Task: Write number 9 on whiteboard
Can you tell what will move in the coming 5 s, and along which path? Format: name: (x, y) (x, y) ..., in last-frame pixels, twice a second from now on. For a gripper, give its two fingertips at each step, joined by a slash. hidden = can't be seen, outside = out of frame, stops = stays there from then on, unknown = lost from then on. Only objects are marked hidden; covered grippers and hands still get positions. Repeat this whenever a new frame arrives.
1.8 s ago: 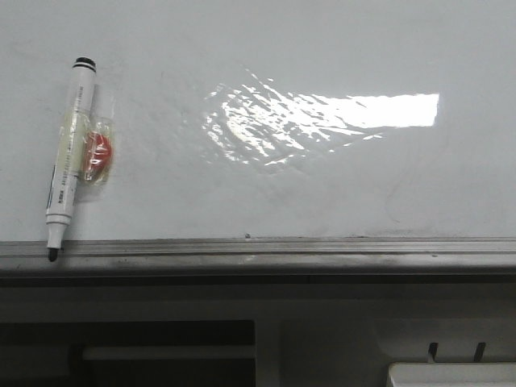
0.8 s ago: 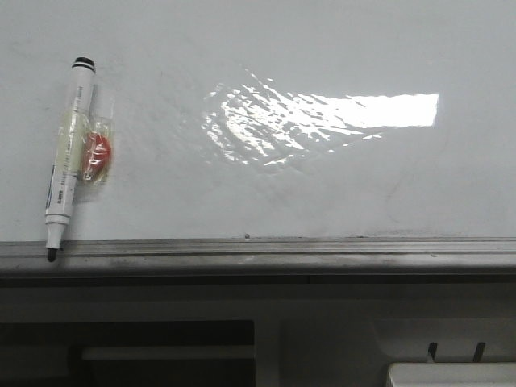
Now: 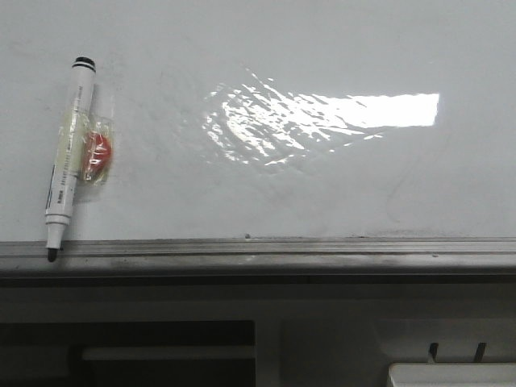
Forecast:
white marker with taped red magnet: (73, 155) (73, 155) (73, 155) (73, 155) (73, 155) (74, 155) (80, 155) (103, 133) (142, 78) (154, 83) (158, 94)
left gripper: outside outside outside outside outside (78, 183)/(53, 178) (98, 185)/(75, 178) (109, 177)/(91, 163) (145, 143)/(124, 119) (154, 154)/(134, 124) (156, 175)/(133, 133)
right gripper: outside outside outside outside outside outside outside outside (332, 34)/(385, 44) (183, 43)/(253, 49) (144, 68)/(202, 64)

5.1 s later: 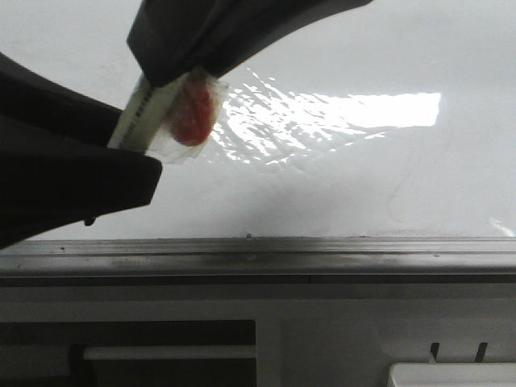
white marker with taped red magnet: (160, 94) (276, 0) (246, 0) (276, 0) (263, 67) (183, 110) (158, 112) (131, 97) (113, 124) (111, 132) (115, 148)
left gripper: (156, 182)/(131, 134) (14, 12)/(0, 0) outside outside (26, 34)/(0, 20) (127, 137)/(98, 104) (148, 163)/(128, 136) (129, 148)/(110, 132) (120, 158)/(88, 107) (124, 159)/(91, 94) (124, 133)/(88, 96)
right gripper: (146, 69)/(203, 65) outside outside outside (255, 43)/(297, 43) (169, 68)/(226, 69) (143, 66)/(203, 71) (96, 45)/(198, 72) (66, 30)/(192, 71) (62, 33)/(191, 78) (70, 33)/(188, 74)

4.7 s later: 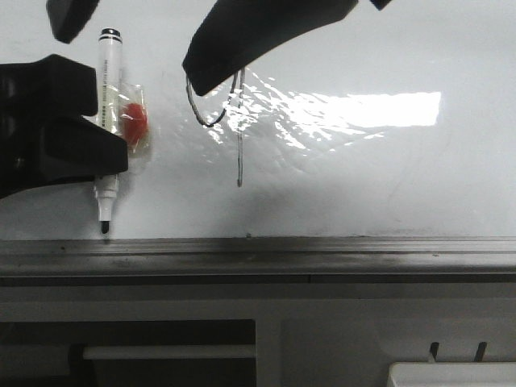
white marker with taped red magnet: (112, 127) (117, 161) (123, 195) stops
left gripper: (126, 156)/(96, 92) (123, 119)/(83, 99) (121, 82)/(71, 106) outside outside outside outside outside outside outside outside
right gripper: (61, 36)/(192, 81) (75, 31)/(185, 69) (89, 25)/(179, 56) outside outside outside outside outside outside outside outside

